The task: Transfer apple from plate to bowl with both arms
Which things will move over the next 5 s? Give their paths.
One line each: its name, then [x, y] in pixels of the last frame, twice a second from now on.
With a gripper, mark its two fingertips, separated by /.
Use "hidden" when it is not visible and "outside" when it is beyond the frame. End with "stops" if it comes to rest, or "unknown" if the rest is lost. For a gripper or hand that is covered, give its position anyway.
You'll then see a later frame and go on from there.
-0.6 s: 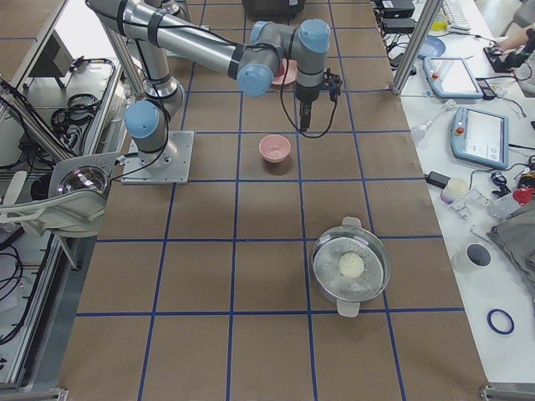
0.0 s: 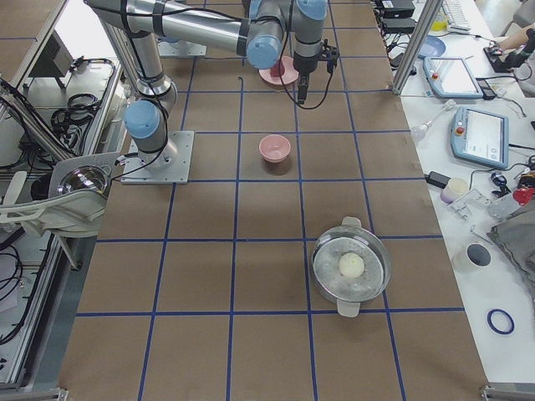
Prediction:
red apple: [278, 68] [278, 68] [278, 68] [278, 68] [278, 68] [278, 68] hidden hidden hidden [280, 67] [289, 60]
small pink bowl: [274, 148] [274, 148] [274, 148] [274, 148] [274, 148] [274, 148] [274, 148] [274, 148] [274, 148] [275, 147] [283, 137]
left gripper: [301, 104]/[301, 96] [293, 96]/[293, 88] [285, 88]/[285, 81] [280, 85]/[281, 78] [278, 85]/[278, 78] [278, 95]/[279, 88] [284, 120]/[286, 112] [285, 140]/[287, 132] [279, 156]/[280, 146] [274, 167]/[276, 157] [279, 156]/[281, 148]
right gripper: outside outside outside outside outside outside outside [282, 60]/[282, 53] [282, 67]/[281, 60] [282, 71]/[283, 65] [286, 61]/[295, 59]

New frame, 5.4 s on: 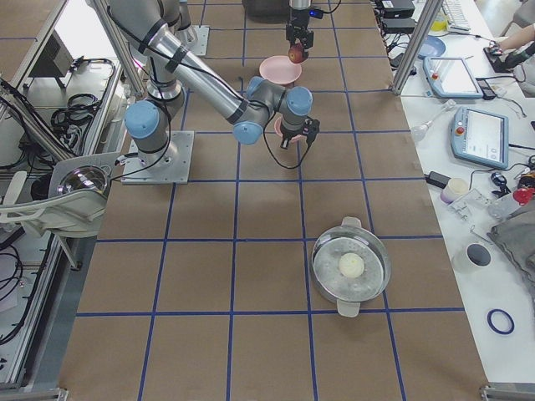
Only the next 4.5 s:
red apple: [297, 53] [298, 55] [299, 57] hidden hidden [278, 97] stops
small pink bowl: [289, 129] [284, 112] [279, 96] stops
left gripper: [283, 147]/[285, 140] [279, 129]/[280, 123] [274, 110]/[275, 105] [280, 116]/[280, 109] [285, 117]/[286, 108] [292, 103]/[292, 96] [294, 93]/[294, 86] [293, 85]/[293, 78] [292, 80]/[292, 73] [292, 80]/[292, 74]
right gripper: [290, 53]/[305, 54] [290, 54]/[306, 56] [291, 55]/[308, 57] [285, 66]/[301, 67] [279, 76]/[295, 77] [275, 84]/[291, 85] outside outside outside outside

